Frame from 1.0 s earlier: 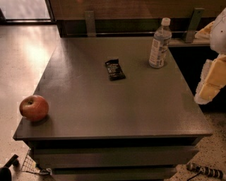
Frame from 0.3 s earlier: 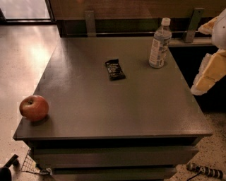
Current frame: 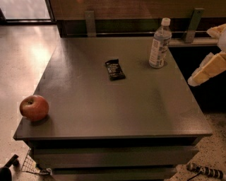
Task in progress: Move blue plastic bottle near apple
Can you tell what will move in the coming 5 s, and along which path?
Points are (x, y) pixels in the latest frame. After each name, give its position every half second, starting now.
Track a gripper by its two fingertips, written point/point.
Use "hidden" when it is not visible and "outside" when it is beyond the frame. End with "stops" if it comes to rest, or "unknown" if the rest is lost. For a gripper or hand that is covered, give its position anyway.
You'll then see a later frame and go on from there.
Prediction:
clear plastic bottle with blue label: (160, 45) (160, 45) (160, 45) (160, 45) (160, 45) (160, 45) (160, 45) (160, 45) (158, 45) (157, 45) (154, 42)
robot gripper: (191, 83)/(208, 32) (182, 67)/(209, 25) (173, 55)/(206, 18) (169, 55)/(201, 20) (160, 54)/(190, 26) (155, 56)/(183, 33) (150, 57)/(176, 40) (149, 56)/(168, 42) (151, 52)/(161, 43) (150, 51)/(160, 43) (147, 49)/(156, 41)

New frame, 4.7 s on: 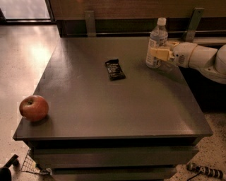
clear plastic bottle with blue label: (156, 45) (152, 40) (148, 36) (140, 39) (123, 60) (106, 78) (90, 87) (79, 92) (79, 92) stops
robot gripper: (150, 51)/(159, 43) (146, 48)/(154, 39) (141, 44)/(149, 35) (132, 49)/(140, 39) (115, 71)/(123, 58) (98, 90)/(106, 76) (83, 101)/(90, 84) (74, 107)/(81, 89) (74, 107)/(80, 89) (73, 107)/(80, 89) (72, 107)/(79, 89)

